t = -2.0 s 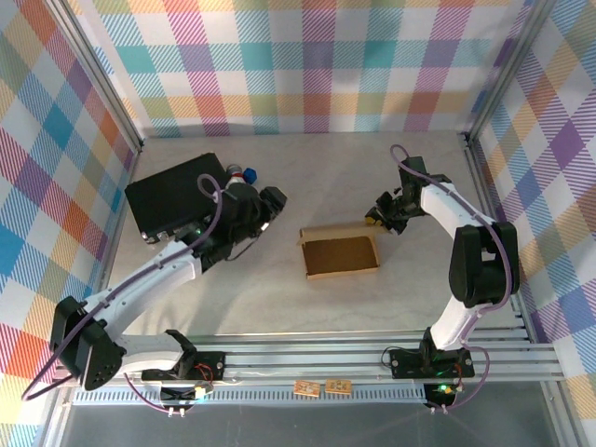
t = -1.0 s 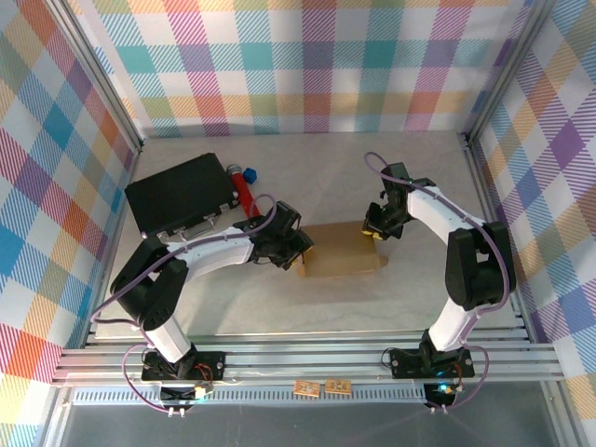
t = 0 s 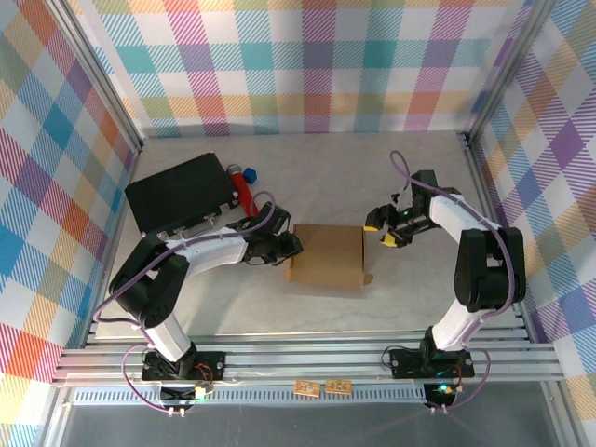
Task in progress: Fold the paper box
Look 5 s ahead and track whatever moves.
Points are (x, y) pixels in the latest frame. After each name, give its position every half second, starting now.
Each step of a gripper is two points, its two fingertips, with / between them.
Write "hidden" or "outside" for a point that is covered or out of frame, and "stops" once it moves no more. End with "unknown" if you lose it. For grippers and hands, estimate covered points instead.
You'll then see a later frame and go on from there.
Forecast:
brown cardboard box: (327, 255) (322, 247) (320, 245) (318, 243) (318, 233) (318, 221) (319, 210) (319, 208) (313, 220) (304, 239) (296, 247)
robot's left gripper: (290, 255)/(298, 251) (286, 250)/(290, 248) (284, 248)/(287, 246) (283, 247)/(285, 246) (281, 246)/(284, 244) (254, 224)/(267, 207) (270, 225)/(275, 201) (290, 220)/(291, 199) (293, 220)/(292, 207) (274, 250)/(275, 237) (266, 260)/(266, 247)
robot's right gripper: (365, 229)/(379, 240) (358, 237)/(372, 249) (351, 230)/(360, 242) (345, 231)/(354, 243) (335, 232)/(341, 241) (334, 215)/(338, 225) (338, 201)/(341, 214) (338, 199)/(341, 212) (340, 198)/(344, 214) (369, 180)/(378, 190) (349, 229)/(357, 225)

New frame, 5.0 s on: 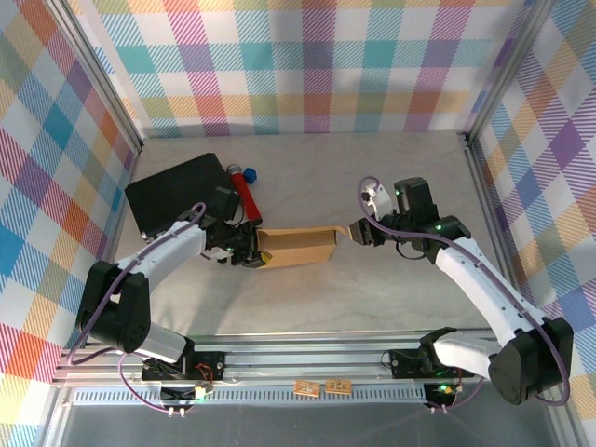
robot's left gripper: (267, 260)/(266, 247) (267, 259)/(267, 246) (267, 258)/(267, 246) (268, 258)/(268, 246) (268, 258)/(269, 246) (268, 257)/(268, 244) (267, 256)/(267, 244) (267, 256)/(267, 244) (268, 255)/(267, 243) (267, 255)/(266, 241) (254, 255)/(254, 232)
robot's right gripper: (349, 230)/(357, 225) (340, 232)/(347, 225) (341, 227)/(345, 224) (337, 229)/(340, 227) (337, 226)/(337, 226) (333, 224)/(334, 224) (331, 222)/(332, 222) (331, 223)/(332, 223) (330, 224)/(331, 224) (332, 228)/(332, 228) (333, 228)/(333, 228)

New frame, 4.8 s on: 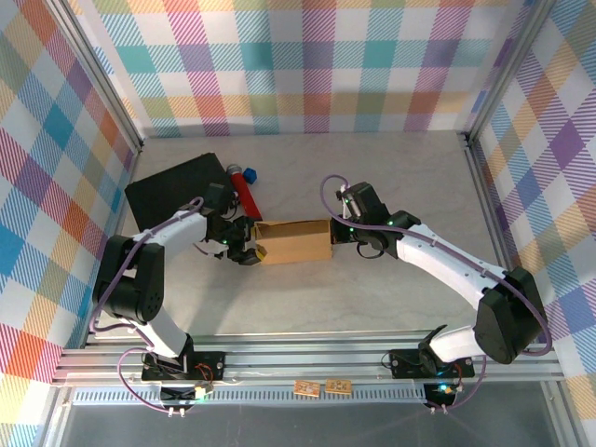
robot's left gripper: (262, 257)/(260, 237) (232, 219)/(241, 202) (241, 231)/(255, 228) (247, 230)/(260, 229) (252, 226)/(260, 226) (253, 225)/(255, 226) (255, 228)/(255, 228) (237, 233)/(259, 225) (252, 248)/(263, 219) (264, 257)/(270, 230) (268, 260)/(271, 240)

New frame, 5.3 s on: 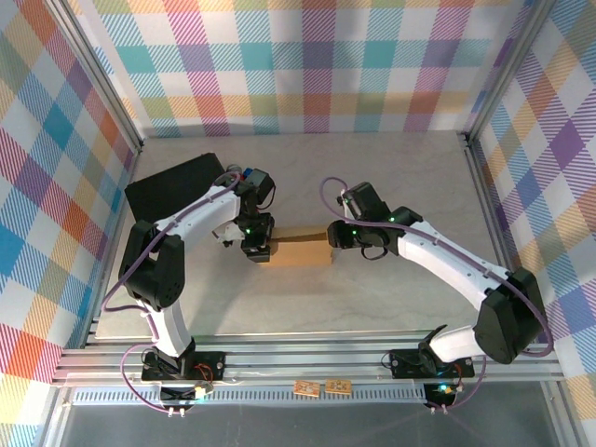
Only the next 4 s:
brown cardboard box: (295, 246) (296, 247) (296, 248) (296, 248) (305, 253) stops
robot's left gripper: (268, 259)/(271, 242) (268, 259)/(270, 243) (268, 259)/(271, 243) (264, 252)/(266, 235) (270, 267)/(277, 235) (203, 226)/(230, 201) (157, 264)/(193, 254) (171, 250)/(204, 241) (178, 229)/(209, 222)
robot's right gripper: (331, 237)/(342, 235) (331, 226)/(344, 233) (332, 239)/(334, 241) (340, 238)/(348, 243) (351, 237)/(368, 244) (395, 214)/(429, 226) (397, 251)/(432, 250) (390, 229)/(422, 227) (388, 219)/(419, 216)

